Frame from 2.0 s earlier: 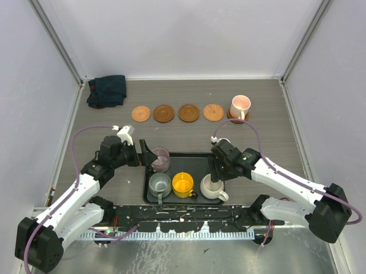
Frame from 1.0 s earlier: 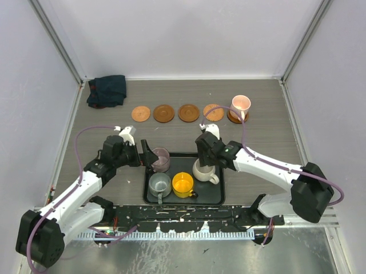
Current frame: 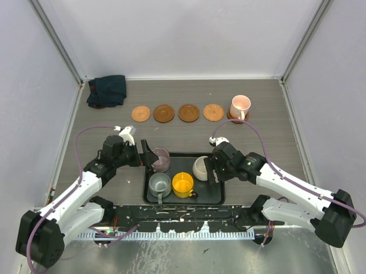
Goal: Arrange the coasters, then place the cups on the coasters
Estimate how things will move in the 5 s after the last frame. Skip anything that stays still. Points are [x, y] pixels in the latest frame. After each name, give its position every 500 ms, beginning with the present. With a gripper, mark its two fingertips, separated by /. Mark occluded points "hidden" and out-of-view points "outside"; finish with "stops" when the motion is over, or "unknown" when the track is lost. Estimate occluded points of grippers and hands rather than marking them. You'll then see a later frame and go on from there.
cream mug: [204, 169] [204, 169] [204, 169] [204, 169] [204, 167] [204, 165] [205, 163] [206, 150] [212, 123] [214, 109] [213, 105]
robot's left gripper: [143, 157]/[158, 157] [142, 157]/[158, 157] [143, 158]/[158, 157] [143, 158]/[158, 158] [143, 158]/[158, 158] [143, 158]/[158, 158] [142, 158]/[157, 157] [141, 157]/[157, 157] [141, 156]/[157, 155] [141, 153]/[157, 152] [138, 151]/[154, 150]
robot's right gripper: [208, 179]/[223, 174] [207, 180]/[219, 176] [205, 180]/[214, 177] [206, 181]/[216, 178] [204, 181]/[213, 179] [206, 180]/[210, 179] [207, 178]/[211, 176] [208, 163]/[212, 162] [210, 132]/[213, 131] [214, 120]/[217, 120] [212, 115]/[215, 114]

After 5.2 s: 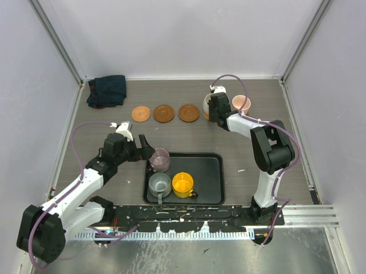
robot's left gripper: [137, 151]/[154, 150] [137, 151]/[154, 150] [137, 151]/[154, 150] [137, 151]/[154, 150] [137, 151]/[154, 150] [137, 151]/[154, 150] [138, 151]/[154, 150] [139, 151]/[155, 151] [142, 155]/[157, 156] [145, 164]/[161, 167] [144, 169]/[156, 170]
robot's right gripper: [211, 115]/[215, 115] [212, 115]/[215, 115] [213, 116]/[216, 116] [214, 117]/[217, 117] [214, 117]/[217, 117] [212, 117]/[218, 116] [211, 115]/[219, 115] [208, 116]/[221, 115] [206, 128]/[220, 127] [206, 129]/[221, 128] [206, 132]/[221, 131]

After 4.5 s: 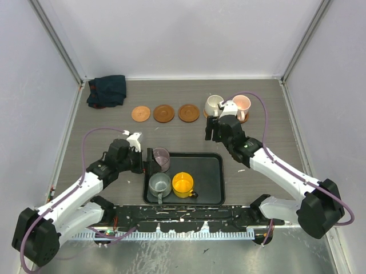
mauve mug: [160, 160] [160, 160] [160, 159] [160, 158] [160, 157] [163, 157] [166, 157] [167, 160] [170, 160] stops
robot's left gripper: [145, 165]/[161, 167] [144, 169]/[156, 170] [147, 168]/[156, 170] [149, 168]/[156, 170] [153, 170]/[156, 171] [150, 160]/[155, 162] [152, 157]/[158, 159] [149, 164]/[159, 167] [154, 164]/[165, 169] [160, 166]/[170, 172] [162, 169]/[168, 172]
robot's right gripper: [206, 129]/[221, 128] [206, 132]/[221, 131] [206, 134]/[220, 133] [206, 134]/[220, 133] [205, 135]/[220, 134] [205, 136]/[219, 134] [207, 139]/[221, 138] [206, 140]/[219, 139] [205, 141]/[219, 140] stops

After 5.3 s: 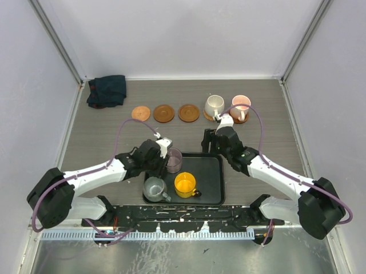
yellow mug: [186, 185] [186, 185] [186, 185] [186, 185] [186, 185] [186, 185] [186, 185] [185, 184] [188, 177] [195, 167] [194, 136]
robot's left gripper: [162, 170]/[167, 172] [162, 164]/[165, 166] [164, 144]/[168, 146] [161, 146]/[168, 149] [149, 148]/[165, 153] [147, 153]/[160, 157] [148, 157]/[152, 158] [147, 158]/[150, 158] [147, 159]/[149, 160] [147, 159]/[150, 159] [147, 155]/[149, 155]
robot's right gripper: [202, 143]/[215, 142] [201, 146]/[214, 144] [202, 147]/[216, 145] [201, 148]/[215, 147] [195, 164]/[207, 158] [195, 200]/[206, 189] [194, 202]/[204, 193] [192, 198]/[198, 192] [192, 194]/[194, 192] [202, 182]/[205, 180] [201, 152]/[204, 151]

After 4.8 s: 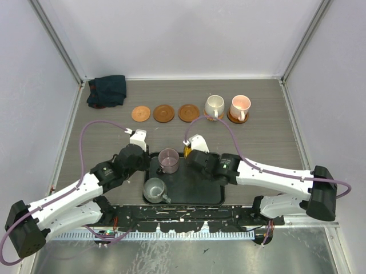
yellow mug: [194, 153] [193, 108] [185, 101] [185, 95] [185, 90] [189, 100] [190, 105] stops
robot's left gripper: [148, 157]/[151, 158] [139, 146]/[141, 146] [139, 142]/[140, 142] [133, 142]/[133, 142] [126, 143]/[127, 143] [130, 140]/[130, 140] [131, 141]/[132, 141] stops
robot's right gripper: [202, 169]/[205, 167] [197, 129]/[200, 127] [190, 118]/[193, 117] [180, 113]/[183, 111] [187, 104]/[190, 103] [191, 112]/[193, 112] [192, 120]/[194, 120] [189, 121]/[191, 121] stops

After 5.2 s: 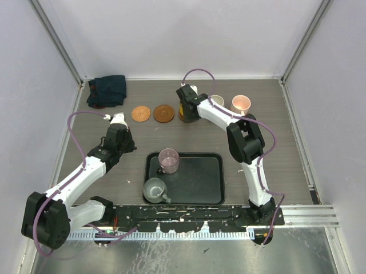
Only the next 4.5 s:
robot's left gripper: [132, 142]/[133, 142] [132, 142]/[133, 142] [133, 142]/[133, 142] [133, 142]/[133, 142] [133, 143]/[134, 143] [133, 143]/[134, 143] [137, 144]/[138, 143] [143, 146]/[152, 147] [153, 156]/[165, 162] [154, 160]/[163, 165]
robot's right gripper: [189, 120]/[191, 120] [189, 121]/[192, 120] [186, 121]/[194, 120] [183, 123]/[192, 121] [184, 124]/[193, 123] [182, 124]/[191, 123] [181, 125]/[191, 124] [179, 129]/[191, 127] [192, 124]/[204, 122] [194, 124]/[206, 123]

